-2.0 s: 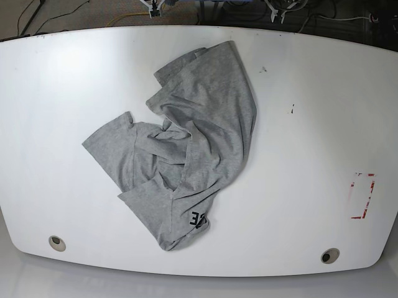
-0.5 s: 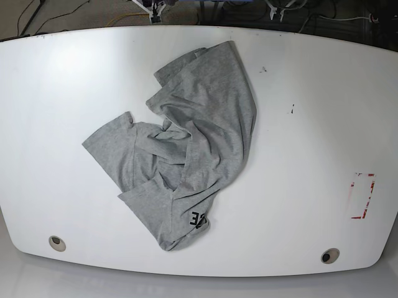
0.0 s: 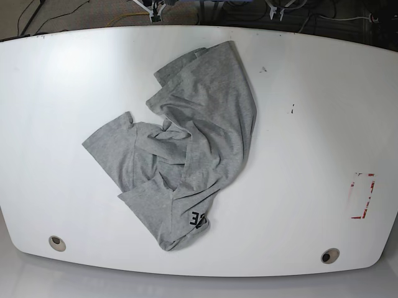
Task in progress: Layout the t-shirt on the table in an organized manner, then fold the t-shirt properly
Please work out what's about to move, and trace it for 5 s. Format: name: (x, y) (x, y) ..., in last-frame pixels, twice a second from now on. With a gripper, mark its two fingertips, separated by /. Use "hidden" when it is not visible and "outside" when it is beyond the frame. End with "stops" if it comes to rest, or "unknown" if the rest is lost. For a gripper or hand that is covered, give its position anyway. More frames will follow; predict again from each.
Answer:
robot's left gripper: outside (274, 1)/outside outside outside outside outside outside outside (307, 5)/(296, 3) (306, 24)/(295, 21) (303, 41)/(280, 36)
robot's right gripper: (162, 3)/(158, 3) (158, 2)/(154, 3) outside outside outside outside outside outside (135, 13)/(135, 13) (134, 46)/(133, 46) (133, 86)/(132, 86)

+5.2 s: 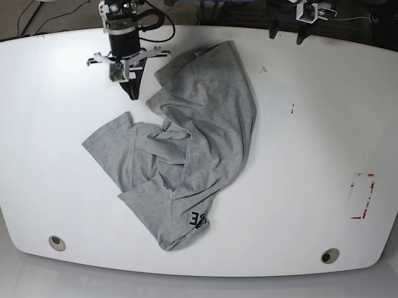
robot's left gripper: (296, 48)/(273, 43) (293, 61)/(269, 56) (295, 65)/(271, 60) (294, 67)/(271, 62) (296, 67)/(273, 61) (295, 67)/(272, 61) (295, 67)/(272, 61) (297, 67)/(274, 61) (301, 67)/(279, 62) (299, 80)/(277, 77) (269, 84)/(249, 77)
robot's right gripper: (132, 105)/(132, 105) (134, 149)/(120, 150) (130, 182)/(107, 183) (129, 195)/(109, 196) (125, 191)/(107, 191) (128, 185)/(111, 184) (141, 184)/(123, 184) (139, 184)/(126, 183) (133, 181)/(133, 181) (130, 177)/(130, 177) (131, 176)/(131, 176)

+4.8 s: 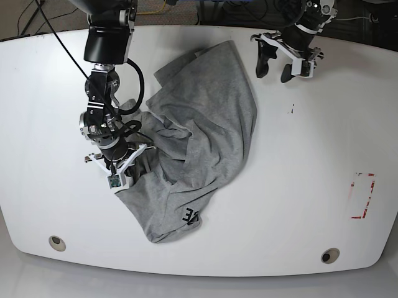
gray t-shirt: (185, 141) (185, 140) (185, 139) (184, 138) (179, 138) (179, 137) (189, 138) (207, 141) (233, 182) (241, 221) (229, 257)
robot's left gripper: (280, 84)/(260, 79) (264, 87)/(245, 80) (250, 79)/(232, 71) (233, 76)/(216, 67) (213, 69)/(212, 68) (220, 72)/(219, 71) (253, 87)/(252, 87) (303, 128)/(303, 127) (342, 178)/(341, 178) (382, 235)/(381, 234) outside
robot's right gripper: (131, 176)/(131, 176) (131, 178)/(130, 178) (132, 181)/(131, 181) (129, 183)/(129, 183) (132, 180)/(131, 180) (130, 180)/(129, 181) (124, 184)/(123, 185) (116, 205)/(115, 205) (105, 233)/(104, 233) (89, 281)/(89, 281) outside

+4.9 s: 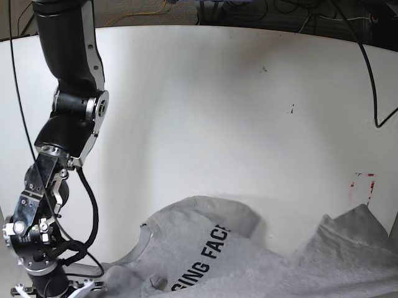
gray t-shirt: (239, 258) (190, 255) (90, 220) (65, 227) (140, 235) (243, 222) (245, 181) (244, 162) (242, 156) stops
robot's left gripper: outside outside outside outside outside outside outside (385, 247)/(385, 247) (356, 197)/(350, 197) (343, 155)/(331, 157) (339, 132)/(324, 131)
robot's right gripper: outside outside outside outside outside outside (148, 279)/(147, 280) (150, 206)/(149, 206) (152, 189)/(152, 189) (146, 185)/(145, 186) (147, 177)/(146, 177)

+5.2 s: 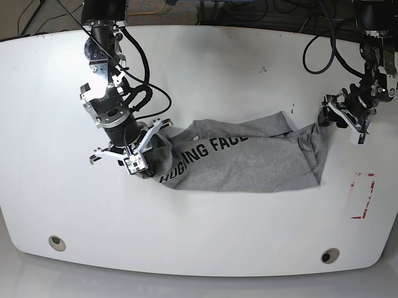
gray t-shirt: (240, 155) (240, 155) (240, 155) (238, 154) (229, 149) (234, 188) (239, 258) (246, 295) (261, 286) (245, 239) (245, 169)
robot's left gripper: (337, 129)/(321, 127) (330, 124)/(314, 120) (326, 123)/(316, 121) (327, 127)/(326, 126) (359, 168)/(358, 167) (392, 225)/(390, 225) outside outside outside outside (390, 176)/(389, 176)
robot's right gripper: (149, 176)/(148, 176) (147, 175)/(147, 175) (147, 175)/(147, 175) (145, 175)/(144, 175) (104, 200)/(103, 200) (88, 242)/(87, 242) (58, 294)/(57, 294) outside outside (55, 258)/(54, 258) (80, 166)/(80, 166)

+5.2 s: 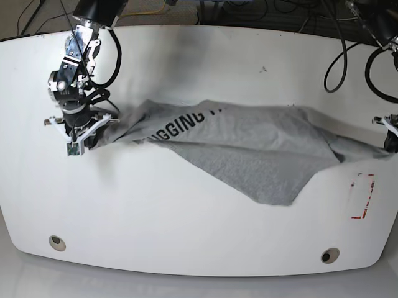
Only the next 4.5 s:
gray t-shirt: (246, 140) (246, 114) stops
robot's left gripper: (389, 151)/(387, 151) (377, 117)/(376, 117) (374, 100)/(372, 99) (378, 102)/(375, 101) (391, 110)/(372, 103) outside/(381, 145) (351, 193)/(332, 188) (311, 187)/(295, 182) (298, 184)/(282, 180) (283, 180)/(279, 179)
robot's right gripper: (90, 144)/(90, 144) (95, 119)/(95, 119) (98, 104)/(97, 104) (101, 101)/(101, 101) (101, 101)/(101, 101) (105, 104)/(104, 104) (104, 107)/(103, 107) stops

